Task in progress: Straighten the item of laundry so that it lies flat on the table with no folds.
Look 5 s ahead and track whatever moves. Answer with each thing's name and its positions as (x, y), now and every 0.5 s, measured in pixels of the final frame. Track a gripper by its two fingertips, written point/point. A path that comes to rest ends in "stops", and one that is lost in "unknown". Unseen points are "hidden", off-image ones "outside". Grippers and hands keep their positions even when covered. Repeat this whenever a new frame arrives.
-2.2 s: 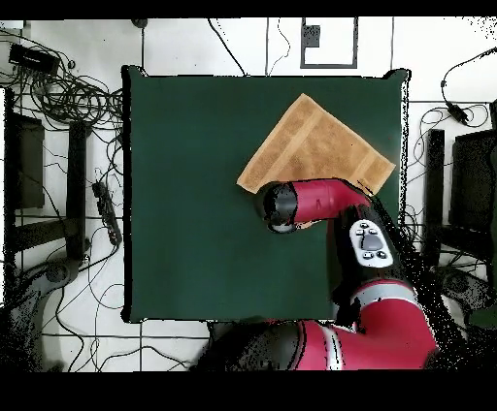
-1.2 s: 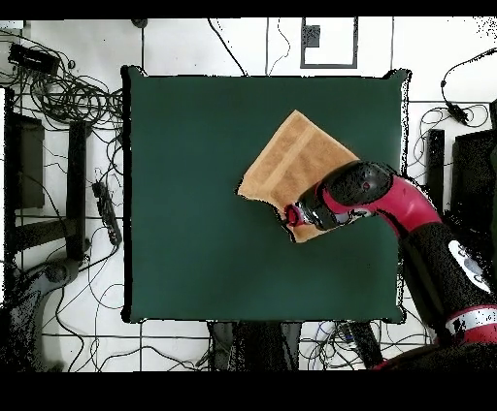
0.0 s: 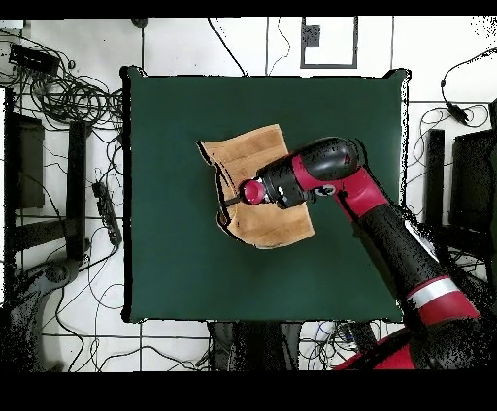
orange towel: (260, 188) (241, 191) (213, 191) (177, 190) (138, 198) (118, 201) (110, 198) (103, 192) (93, 180) (78, 155) (62, 145)
gripper: (227, 204)/(227, 204) (209, 205)/(209, 205) (179, 199)/(179, 199) (128, 202)/(128, 202) (83, 220)/(83, 220) (59, 215)/(59, 215) (53, 202)/(53, 202) (44, 185)/(44, 185) (39, 169)/(39, 169) (36, 153)/(36, 153) (37, 137)/(37, 137)

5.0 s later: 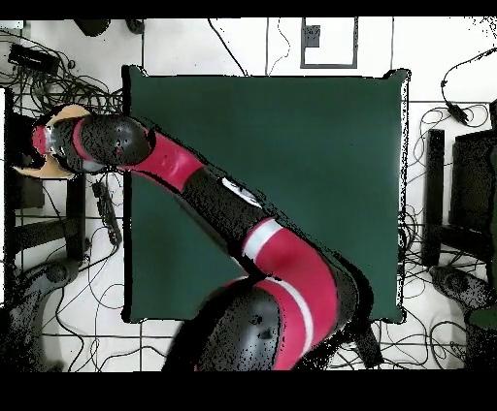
orange towel: (62, 145) (124, 153) (136, 159) (142, 173) (148, 184) (160, 186) (184, 182) (217, 177) (264, 173) (318, 175) (324, 175)
gripper: (32, 139)/(32, 139) (83, 145)/(83, 145) (112, 163)/(112, 163) (132, 195)/(132, 195) (168, 208)/(168, 208) (201, 203)/(201, 203) (231, 187)/(231, 187) (261, 174)/(261, 174) (309, 179)/(309, 179) (365, 193)/(365, 193) (375, 194)/(375, 194)

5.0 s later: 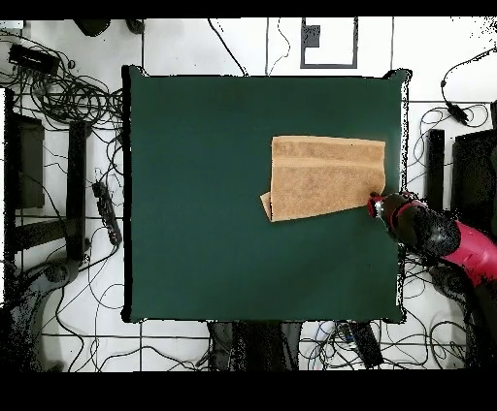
gripper: (375, 193)/(375, 193) (374, 192)/(388, 189) (374, 192)/(388, 189) (373, 197)/(388, 193) (368, 197)/(381, 193) (341, 178)/(355, 172) (332, 156)/(346, 150) (299, 150)/(312, 144) (284, 155)/(296, 150) (288, 157)/(288, 157) (289, 158)/(289, 158)

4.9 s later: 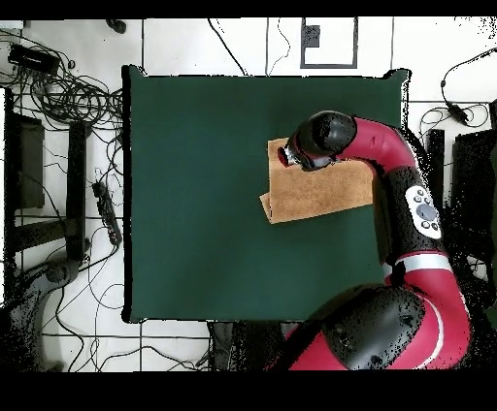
orange towel: (323, 177) (323, 176) (324, 168) (321, 148) (320, 136) (319, 131) stops
gripper: (288, 156)/(288, 156) (290, 156)/(290, 156) (294, 143)/(294, 143) (300, 115)/(300, 115) (299, 100)/(299, 100) (297, 96)/(297, 96) (292, 105)/(292, 105) (282, 116)/(282, 116) (273, 121)/(273, 121) stops

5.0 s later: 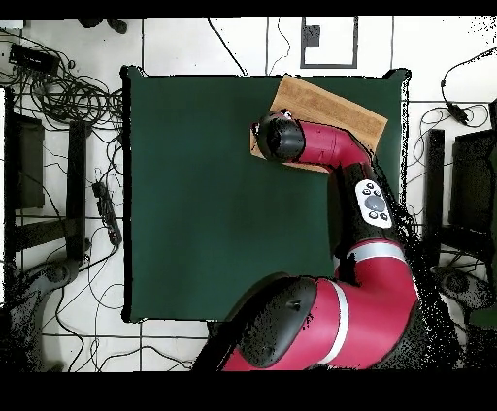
gripper: (271, 119)/(271, 119) (272, 126)/(272, 126) (273, 128)/(273, 128) (271, 128)/(271, 128) (269, 129)/(269, 129) (268, 127)/(268, 127) (262, 131)/(267, 129) (255, 130)/(268, 125) (260, 128)/(260, 128) (252, 135)/(252, 135) (245, 142)/(245, 142)

